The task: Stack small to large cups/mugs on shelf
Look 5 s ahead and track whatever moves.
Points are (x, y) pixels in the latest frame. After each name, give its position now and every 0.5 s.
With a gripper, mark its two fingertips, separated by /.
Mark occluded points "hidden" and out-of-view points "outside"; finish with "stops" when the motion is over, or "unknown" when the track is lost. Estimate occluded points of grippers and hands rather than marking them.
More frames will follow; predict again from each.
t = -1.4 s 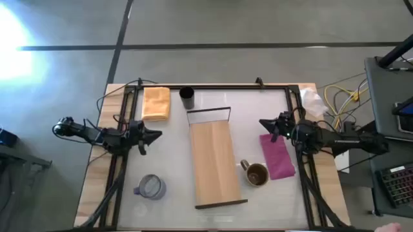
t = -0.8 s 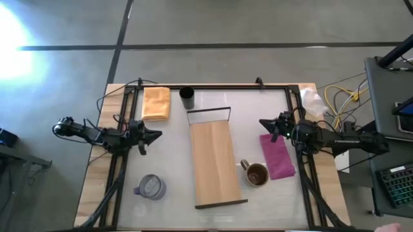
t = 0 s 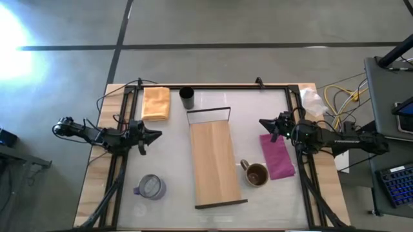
robot's left gripper: (162, 133)/(162, 134) (162, 133)/(162, 134) (162, 133)/(162, 134) (162, 133)/(162, 134) (162, 133)/(162, 134) (156, 123)/(156, 124) (152, 121)/(152, 121) (151, 153)/(151, 154) (137, 177)/(137, 178) (126, 190)/(127, 192) (129, 189)/(132, 196)
robot's right gripper: (259, 120)/(259, 120) (274, 119)/(274, 119) (278, 107)/(278, 107) (273, 84)/(273, 84) (264, 103)/(268, 101) (262, 103)/(268, 101) (259, 104)/(265, 102) (255, 106)/(261, 104) (253, 107)/(259, 104) stops

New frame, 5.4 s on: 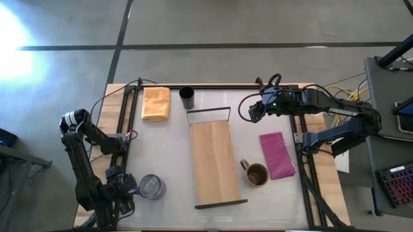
purple lidded mug: (151, 187) (154, 185) (155, 184) (155, 184) (156, 181) (163, 168) (190, 160) (207, 172) (214, 177) (216, 182) (217, 187)
robot's left gripper: (133, 186)/(136, 194) (134, 190)/(136, 198) (139, 189)/(142, 196) (142, 189)/(145, 196) (144, 189)/(145, 192) (151, 168)/(151, 171) (179, 155)/(179, 159) (198, 171)/(199, 174) (203, 176)/(204, 179) (205, 182)/(206, 185) (207, 188)/(207, 192)
robot's right gripper: (250, 107)/(256, 104) (250, 107)/(256, 104) (250, 107)/(256, 104) (250, 107)/(256, 104) (250, 107)/(256, 104) (250, 109)/(256, 105) (250, 125)/(255, 120) (264, 135)/(269, 130) (264, 150)/(269, 145) (266, 160)/(270, 155) (264, 162)/(269, 157)

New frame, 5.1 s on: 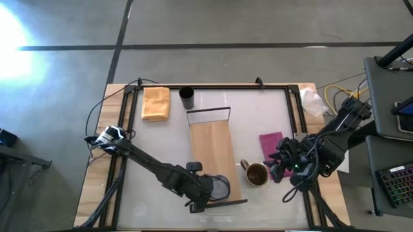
robot's left gripper: (206, 188)/(207, 191) (205, 185)/(206, 191) (205, 187)/(205, 193) (204, 158)/(205, 164) (223, 136)/(222, 141) (237, 147)/(234, 152) (245, 155)/(242, 160) (247, 157)/(244, 161) (248, 159)/(245, 164) (247, 161)/(246, 163) (246, 156)/(245, 157)
robot's right gripper: (265, 162)/(269, 157) (265, 162)/(269, 157) (265, 161)/(270, 156) (267, 144)/(272, 140) (273, 125)/(278, 122) (271, 125)/(276, 124) (269, 125)/(275, 125) (276, 106)/(281, 107) (280, 101)/(285, 102) stops

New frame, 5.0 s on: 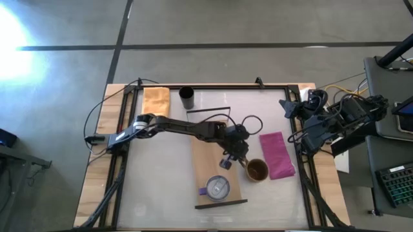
brown ceramic mug: (256, 170) (243, 148) (225, 142) (219, 148) (212, 154) (215, 157) (212, 158) (212, 160) (212, 160) (212, 157) (211, 154)
robot's left gripper: (246, 156)/(245, 157) (235, 135)/(235, 136) (209, 134)/(210, 135) (203, 144)/(203, 146) (198, 152)/(199, 154) (201, 156)/(201, 157) (198, 158)/(198, 159) (196, 157)/(198, 161) (197, 159)/(198, 161) (195, 156)/(196, 157) (196, 151)/(196, 152)
robot's right gripper: (280, 101)/(285, 102) (281, 101)/(286, 102) (281, 102)/(286, 102) (282, 103)/(287, 103) (279, 108)/(284, 108) stops

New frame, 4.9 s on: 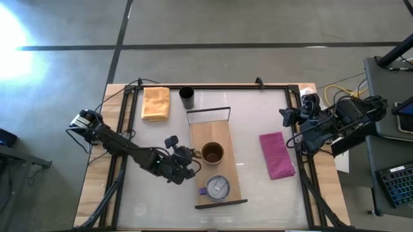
robot's left gripper: (196, 151)/(196, 152) (195, 153)/(196, 155) (196, 156)/(197, 159) (195, 157)/(197, 159) (195, 158)/(196, 161) (194, 156)/(197, 163) (194, 158)/(196, 165) (197, 159)/(199, 166) (199, 155)/(202, 163) (201, 154)/(203, 161) (200, 143)/(203, 150)

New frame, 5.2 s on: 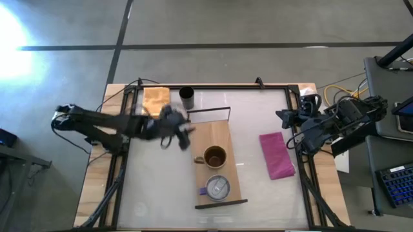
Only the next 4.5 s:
black cup: (187, 98) (187, 98) (187, 98) (187, 98) (187, 99) (185, 98) (175, 103) (184, 126) (204, 127) (207, 126)
robot's left gripper: (192, 121)/(196, 128) (178, 89)/(183, 93) (175, 81)/(181, 84) (178, 88)/(183, 91) (179, 90)/(183, 93) (181, 90)/(181, 90) (169, 90)/(169, 90) (177, 116)/(177, 116) (203, 115)/(203, 115) (206, 115)/(206, 115)

